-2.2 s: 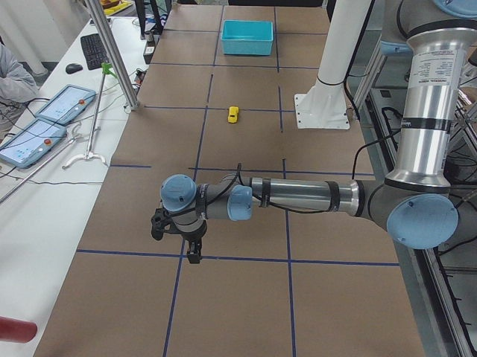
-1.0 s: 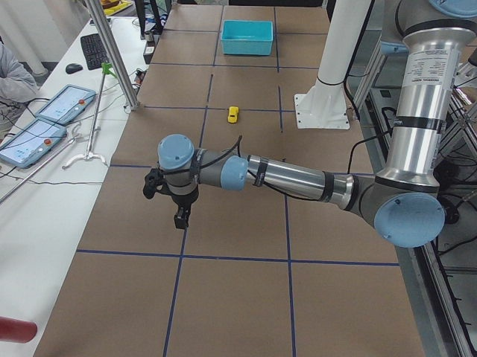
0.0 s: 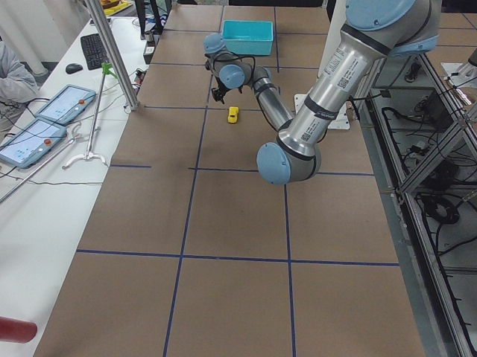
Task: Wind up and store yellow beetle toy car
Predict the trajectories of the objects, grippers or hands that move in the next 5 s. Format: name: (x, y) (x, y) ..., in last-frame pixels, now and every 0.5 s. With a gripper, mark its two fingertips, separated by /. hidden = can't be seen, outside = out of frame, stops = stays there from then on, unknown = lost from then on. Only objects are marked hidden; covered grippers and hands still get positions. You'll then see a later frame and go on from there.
robot's left gripper: (223, 103)/(239, 94) (231, 90)/(249, 87) (229, 102)/(246, 104) (224, 109)/(240, 110) (226, 111)/(239, 112) (229, 112)/(237, 112) (229, 105)/(236, 106) (229, 105)/(236, 105) (229, 107)/(236, 107) stops

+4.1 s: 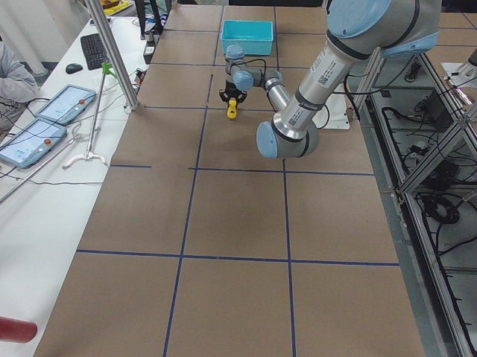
yellow beetle toy car: (232, 109) (232, 110) (232, 111) (232, 112) (232, 113) (232, 114) (232, 115) (232, 116) stops
robot's left gripper: (229, 107)/(236, 108) (229, 108)/(236, 109) (229, 109)/(236, 109) (229, 109)/(236, 110) (229, 110)/(236, 111) (229, 112)/(236, 112) (229, 113)/(236, 113) (229, 114)/(236, 114) (229, 116)/(236, 116) stops

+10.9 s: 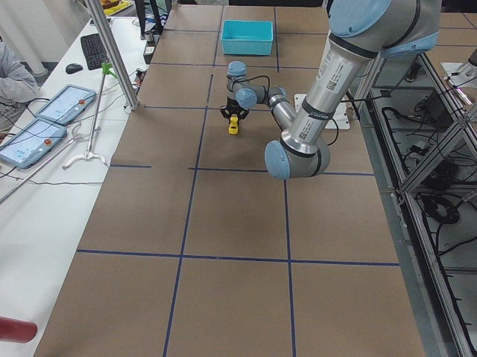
yellow beetle toy car: (233, 126) (235, 123) (236, 120) (237, 118) hidden (246, 59) stops
robot's left gripper: (230, 124)/(237, 124) (231, 126)/(238, 126) (232, 126)/(239, 127) (227, 122)/(244, 124) (227, 122)/(244, 124) (226, 122)/(243, 124) (208, 123)/(226, 125) (187, 140)/(207, 136) (175, 179)/(194, 167) (188, 241)/(204, 219) (203, 277)/(208, 248)
robot's right gripper: (235, 3)/outside (235, 3)/outside (235, 3)/outside (235, 3)/outside (235, 3)/outside (233, 3)/outside (229, 4)/outside (236, 8)/(231, 1) (248, 19)/(235, 15) (250, 35)/(236, 33) (252, 48)/(238, 47)

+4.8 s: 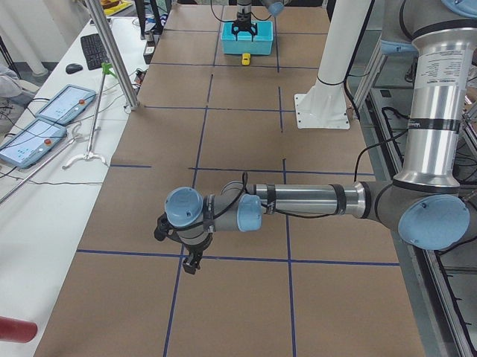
yellow beetle toy car: (246, 59) (246, 59) (246, 59) (246, 59) (246, 59) (246, 58) (247, 56) (248, 44) (248, 32) (248, 25) (247, 29)
robot's left gripper: (196, 265)/(208, 239) (206, 281)/(208, 251) (207, 282)/(207, 253) (207, 284)/(207, 254) (208, 286)/(207, 256) stops
robot's right gripper: (252, 43)/(238, 42) (252, 51)/(238, 50) (251, 54)/(238, 53) (252, 56)/(239, 56) (252, 58)/(239, 59) (252, 60)/(241, 60) (251, 58)/(245, 58) (256, 42)/(249, 42) (256, 25)/(249, 26) (249, 30)/(243, 30) (246, 34)/(240, 34)

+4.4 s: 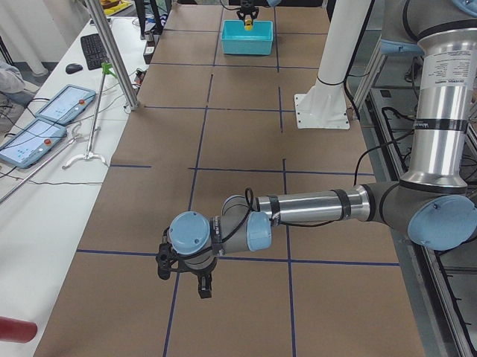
yellow beetle toy car: (248, 24) (247, 28) (247, 32) (246, 36) stops
robot's right gripper: (252, 27)/(246, 27) (246, 33)/(240, 33) (247, 34)/(241, 35) (249, 35)/(241, 36) (251, 34)/(239, 35) (252, 27)/(239, 27) (248, 11)/(236, 7) (245, 8)/(241, 1) (242, 6)/(244, 0) (242, 5)/outside (246, 1)/outside

